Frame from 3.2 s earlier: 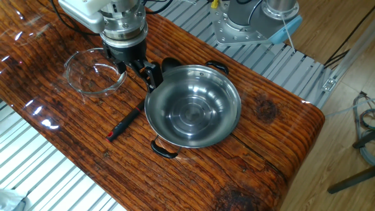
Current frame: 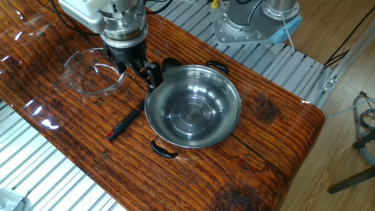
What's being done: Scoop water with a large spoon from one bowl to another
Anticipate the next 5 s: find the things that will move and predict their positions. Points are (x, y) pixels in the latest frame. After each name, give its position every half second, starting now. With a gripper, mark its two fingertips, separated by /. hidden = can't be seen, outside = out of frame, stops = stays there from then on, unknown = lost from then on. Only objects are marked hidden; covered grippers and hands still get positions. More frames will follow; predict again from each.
gripper: (150, 88)/(124, 70) (150, 88)/(124, 70) (150, 88)/(124, 70) (137, 83)/(137, 83) (134, 90)/(133, 90) (132, 91)/(131, 91) (131, 93)/(131, 93) (134, 95)/(133, 95) stops

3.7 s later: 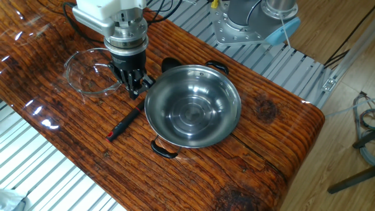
gripper: (134, 96)/(134, 96) (135, 98)/(135, 98) (134, 98)/(134, 98) (135, 97)/(135, 97) (139, 91)/(139, 91) (137, 84)/(137, 84) (134, 87)/(133, 86) (129, 102)/(124, 98) (132, 112)/(123, 107) (127, 112)/(127, 112) (129, 110)/(129, 110)

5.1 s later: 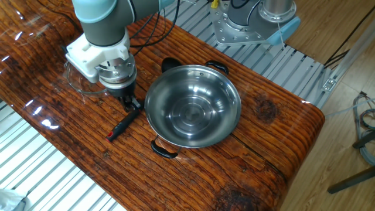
black ladle with red accents: (148, 96) (148, 96) (148, 96) (148, 96) (148, 96) (148, 96) (148, 96) (148, 96) (145, 94) (143, 90) (139, 83)
gripper: (129, 110)/(128, 109) (127, 111)/(120, 105) (122, 115)/(115, 109) (125, 125)/(115, 118) (125, 129)/(114, 122) (124, 131)/(113, 124) (124, 131)/(114, 124) (124, 131)/(115, 125) (120, 129)/(117, 127) (117, 125)/(117, 125) (111, 116)/(111, 116)

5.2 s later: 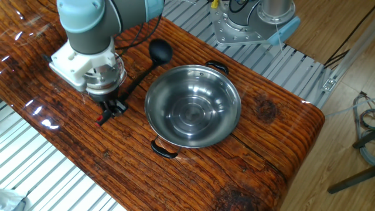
black ladle with red accents: (137, 79) (135, 73) (135, 69) (138, 69) (136, 72) (132, 76) (137, 73) (150, 72) (151, 73) (151, 75) (154, 73)
gripper: (110, 113)/(110, 113) (108, 107)/(108, 106) (109, 104)/(109, 104) (113, 103)/(113, 103) (115, 107)/(114, 106) (110, 112)/(110, 111) (114, 109)/(114, 109) (126, 108)/(125, 108) (129, 108)/(129, 108) (126, 114)/(126, 113) (133, 110)/(132, 110)

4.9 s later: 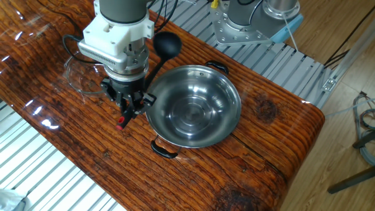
black ladle with red accents: (150, 77) (170, 66) (188, 64) (189, 67) (186, 72) (192, 69) (203, 65) (207, 72) (208, 85) (209, 96) (209, 112)
gripper: (129, 113)/(129, 112) (147, 101)/(146, 101) (165, 101)/(165, 101) (170, 104)/(169, 104) (169, 112)/(168, 112) (172, 108)/(172, 108) (191, 103)/(191, 103) (202, 108)/(202, 108) (210, 123)/(210, 123) (217, 134)/(216, 134) (217, 147)/(217, 147)

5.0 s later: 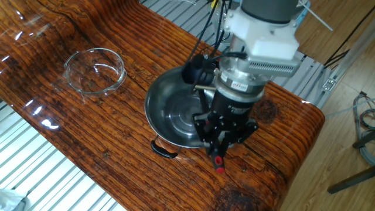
black ladle with red accents: (209, 112) (201, 121) (196, 126) (196, 131) (196, 135) (195, 138) (194, 139) (195, 138) (200, 135) (203, 133) (204, 132)
gripper: (217, 148)/(217, 148) (211, 160)/(210, 160) (204, 165)/(203, 165) (203, 170)/(203, 170) (203, 173)/(203, 173) (202, 176)/(201, 176) (199, 176)/(199, 176) (200, 176)/(200, 176) (207, 175)/(207, 175) (207, 173)/(207, 173) (207, 172)/(207, 172)

